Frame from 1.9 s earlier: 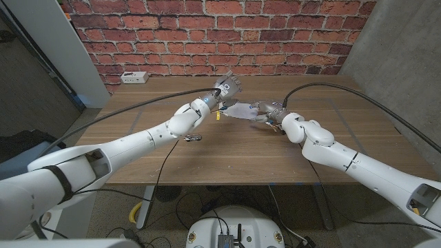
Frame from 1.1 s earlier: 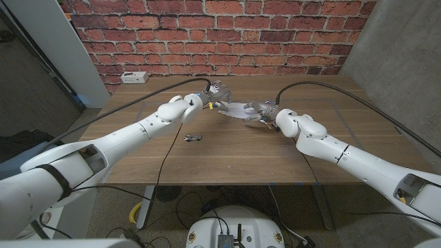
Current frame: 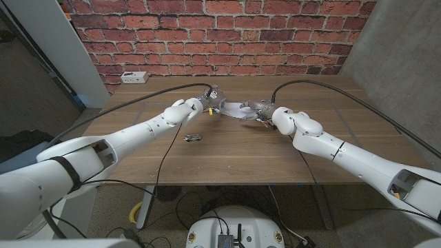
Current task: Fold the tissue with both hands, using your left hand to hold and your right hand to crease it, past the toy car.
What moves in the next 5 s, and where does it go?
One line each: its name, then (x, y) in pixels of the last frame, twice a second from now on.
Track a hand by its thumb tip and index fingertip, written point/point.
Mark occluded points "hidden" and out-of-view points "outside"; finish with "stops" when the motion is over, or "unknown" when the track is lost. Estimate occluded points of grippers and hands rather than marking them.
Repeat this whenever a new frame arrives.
white tissue: (241, 111) (242, 111) (243, 111) (243, 112) (246, 115) (249, 117) (253, 119) (256, 119) (258, 121) (260, 123) (261, 127)
left robot hand: (220, 113)/(222, 109) (220, 114)/(223, 110) (227, 108)/(229, 103) (233, 101)/(236, 97) (243, 100)/(248, 96) (250, 104)/(255, 99) (254, 103)/(260, 99) (258, 103)/(264, 100) (261, 104)/(266, 102) (263, 107)/(269, 105) (266, 113)/(272, 112)
right robot hand: (241, 119)/(240, 107) (242, 119)/(240, 107) (243, 122)/(243, 111) (244, 124)/(245, 114) (245, 126)/(246, 114) (246, 128)/(248, 115) (248, 128)/(252, 114) (259, 129)/(263, 114) (281, 133)/(285, 118) (300, 133)/(302, 119) (308, 130)/(316, 113)

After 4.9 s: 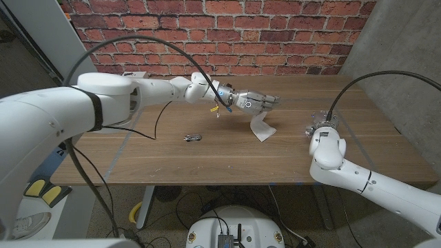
left robot hand: (266, 112)/(271, 110) (268, 120)/(274, 119) (270, 124)/(277, 124) (273, 121)/(282, 119) (277, 114)/(290, 110) (280, 107)/(297, 102) (276, 104)/(285, 99) (271, 101)/(274, 95) (266, 103)/(267, 98) (262, 109)/(263, 105) (260, 114)/(262, 112)
right robot hand: (306, 132)/(314, 115) (314, 121)/(324, 103) (317, 115)/(329, 96) (317, 113)/(328, 95) (316, 111)/(325, 94) (314, 108)/(322, 93) (310, 105)/(317, 91) (305, 102)/(311, 89) (302, 101)/(307, 89) stops

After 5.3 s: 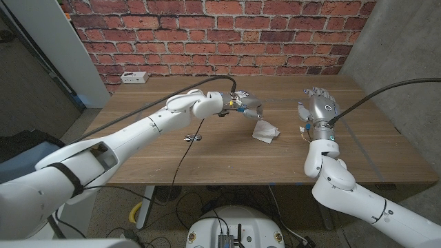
left robot hand: (260, 118)/(262, 116) (263, 125)/(265, 124) (265, 131)/(268, 130) (266, 133)/(269, 134) (266, 134)/(271, 135) (267, 136)/(272, 136) (265, 130)/(268, 128) (263, 124)/(264, 122) (261, 128)/(262, 126) stops

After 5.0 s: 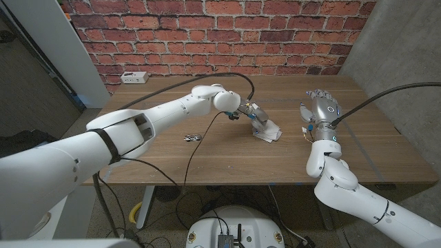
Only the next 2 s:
left robot hand: (263, 130)/(265, 127) (264, 125)/(265, 123) (266, 110)/(267, 105) (260, 96)/(262, 90) (248, 86)/(250, 78)
right robot hand: (302, 104)/(307, 92) (301, 104)/(307, 92) (299, 102)/(305, 90) (295, 99)/(301, 89) (291, 96)/(296, 87)

